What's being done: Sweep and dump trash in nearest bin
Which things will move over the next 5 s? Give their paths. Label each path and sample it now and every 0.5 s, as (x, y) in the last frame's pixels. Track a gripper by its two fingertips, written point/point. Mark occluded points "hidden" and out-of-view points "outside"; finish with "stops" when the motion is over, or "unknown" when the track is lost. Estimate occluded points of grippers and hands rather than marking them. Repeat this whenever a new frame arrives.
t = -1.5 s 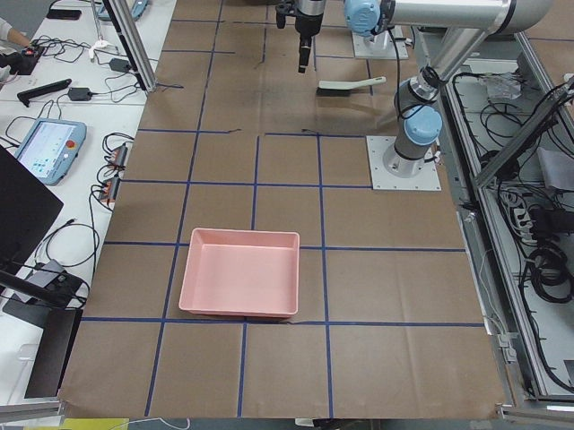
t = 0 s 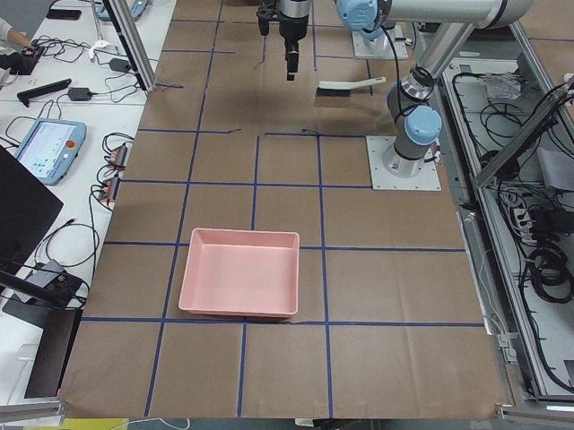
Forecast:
pale green dustpan: hidden hidden hidden hidden (234, 50) (231, 66) (229, 76) (227, 85) stops
robot's left gripper: (290, 80)/(289, 62) (290, 80)/(288, 61) (285, 80)/(283, 62) (275, 75)/(276, 58) (276, 73)/(277, 55) (275, 68)/(276, 50) (275, 71)/(275, 53) stops
robot's right gripper: outside outside outside (271, 2)/outside (264, 36)/(262, 31) (260, 70)/(260, 65) (256, 81)/(255, 75) (252, 82)/(252, 77) (251, 84)/(252, 79) (246, 78)/(247, 66) (250, 49)/(249, 35)

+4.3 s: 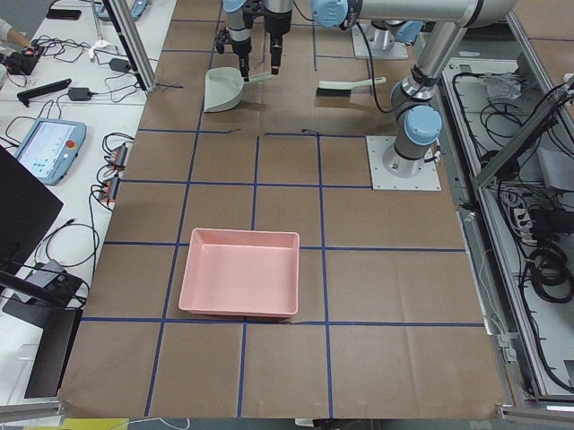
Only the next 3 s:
robot's right gripper: (248, 81)/(248, 72) (247, 64)/(247, 51) (257, 28)/(254, 15) (268, 4)/outside outside outside outside

